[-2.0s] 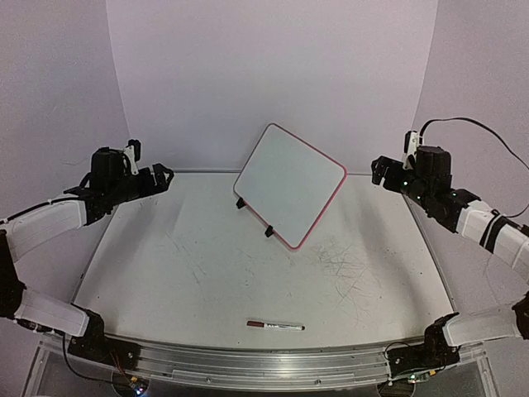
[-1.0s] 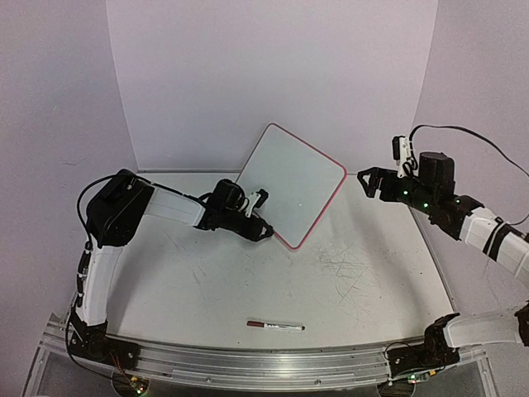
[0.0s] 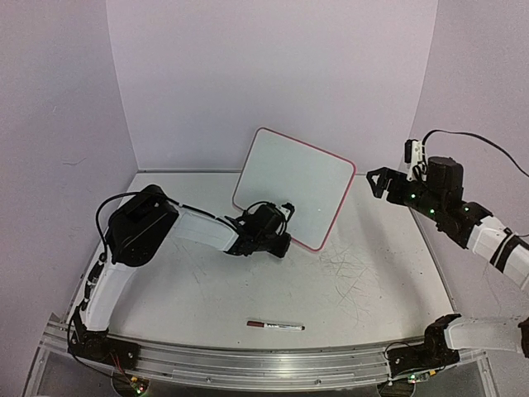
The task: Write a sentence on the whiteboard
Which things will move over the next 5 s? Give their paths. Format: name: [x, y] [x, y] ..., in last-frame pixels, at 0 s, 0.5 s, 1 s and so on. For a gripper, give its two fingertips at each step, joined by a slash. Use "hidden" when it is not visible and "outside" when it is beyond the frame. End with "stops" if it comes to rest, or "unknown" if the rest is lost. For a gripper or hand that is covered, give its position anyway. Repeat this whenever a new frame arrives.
pink-framed whiteboard: [293, 189] [298, 192] [298, 192] [298, 192] [298, 191] [298, 192] [300, 196] [305, 206] [296, 209] [288, 212] [288, 212]
robot's left gripper: [284, 241]/[287, 242] [281, 251]/[300, 258] [209, 224]/[238, 226] [195, 221]/[223, 223] [191, 214]/[220, 215] [191, 215]/[220, 216] [196, 220]/[224, 222] [201, 225]/[229, 228] [204, 226]/[232, 227] stops
robot's right gripper: [369, 175]/[395, 182] [350, 188]/[377, 194] [275, 221]/[304, 229] [276, 236]/[296, 243] [286, 239]/[299, 243] [292, 241]/[297, 242] [303, 247]/[307, 247] [320, 259]/[324, 258] [313, 259]/[316, 258] [305, 260]/[321, 252] [293, 261]/[313, 248]

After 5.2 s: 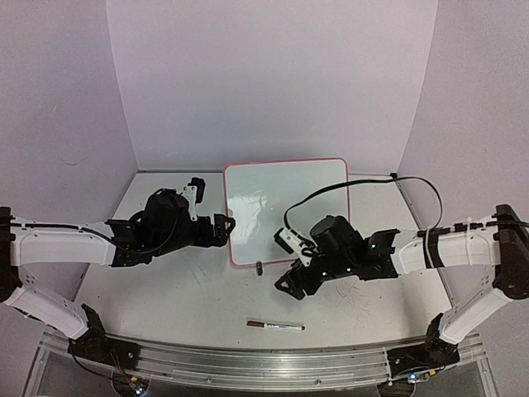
white marker pen: [282, 327] [282, 327] [282, 327] [282, 327] [282, 327] [282, 327] [282, 327] [282, 326] [283, 309] [288, 274] [285, 269]
dark red marker cap: [255, 323] [255, 323] [255, 323] [255, 323] [255, 323] [255, 323] [255, 323] [255, 323] [260, 302] [268, 263] [264, 259]
robot's left gripper: [204, 222]/[233, 223] [198, 222]/[228, 223] [198, 223]/[228, 223] [199, 225]/[229, 224] [199, 225]/[229, 224] [197, 225]/[227, 224] [194, 228]/[223, 228] [192, 228]/[222, 227] [191, 227]/[221, 227] [239, 243]/[254, 241] [258, 261]/[263, 260]
robot's right gripper: [277, 285]/[293, 267] [272, 308]/[285, 289] [366, 212]/[389, 216] [351, 215]/[372, 214] [354, 211]/[377, 210] [286, 286]/[299, 268] [268, 330]/[273, 313] [269, 329]/[272, 319] [274, 320]/[275, 318] [277, 266]/[278, 264] [272, 263]/[273, 260]

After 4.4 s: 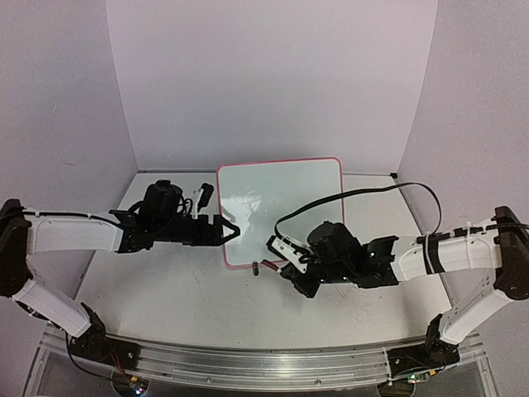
white marker pen: [288, 275] [285, 270] [282, 265] [280, 262] [272, 247] [253, 203] [243, 179] [254, 195] [256, 192] [256, 189] [255, 187]
dark red marker cap: [269, 265] [265, 260] [261, 255] [259, 253] [250, 240] [225, 204] [210, 186] [221, 199] [220, 197] stops
robot's left gripper: [220, 234]/[239, 232] [256, 259]/[262, 258] [260, 258]/[263, 258] [262, 259]/[266, 258] [256, 246]/[257, 246] [222, 195]/[222, 195] [215, 183]/[215, 183] [228, 198]/[228, 199] [228, 196]/[227, 196] stops
robot's right gripper: [282, 274]/[283, 272] [272, 261]/[274, 259] [272, 263]/[273, 261] [272, 264]/[273, 262] [264, 268]/[284, 240] [272, 198]/[300, 181] [264, 170]/[279, 168] [255, 189]/[254, 187] [252, 190]/[251, 189] stops

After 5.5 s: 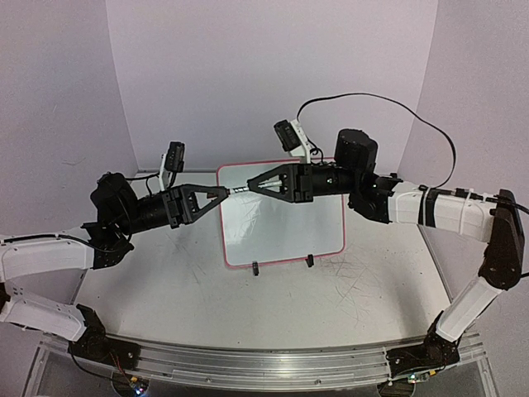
white marker pen: [255, 187] [254, 187] [254, 188] [306, 182] [333, 168] [333, 173] [331, 176] [332, 176] [340, 179] [331, 178] [287, 175]
dark red marker cap: [217, 194] [217, 194] [217, 194] [190, 192] hidden hidden hidden hidden hidden [185, 263] [185, 263]
robot's left gripper: [225, 192]/[225, 192] [225, 191]/[225, 191] [225, 191]/[225, 191] [195, 191]/[195, 191] [185, 224]/[187, 223] [185, 255]/[187, 254] [183, 260]/[186, 259] [179, 262]/[185, 260] [169, 250]/[188, 244] [176, 222]/[197, 215] [193, 216]/[207, 211]
robot's right gripper: [250, 186]/[249, 185] [249, 186]/[248, 185] [248, 187]/[248, 186] [312, 183]/[312, 183] [335, 167]/[336, 167] [335, 173]/[336, 172] [332, 175]/[333, 175] [329, 177]/[330, 177] [341, 175]/[343, 175] [332, 178]/[334, 178] [279, 180]/[281, 179]

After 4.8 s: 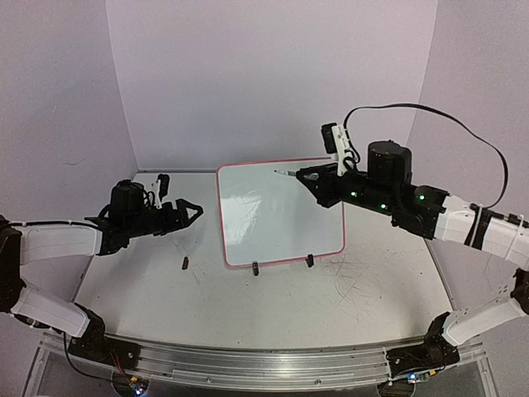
white marker pen: [298, 175] [266, 175] [249, 185] [245, 192] [245, 194] [242, 197] [240, 199] stops
robot's left gripper: [183, 218]/[201, 211] [206, 219]/[216, 216] [222, 219]/[226, 218] [225, 226]/[227, 227] stops
robot's right gripper: [299, 174]/[301, 173] [268, 176]/[270, 176] [246, 183]/[248, 182] [240, 192]/[243, 190] [238, 194]/[240, 193] [236, 194]/[239, 192] [235, 198]/[237, 197] stops

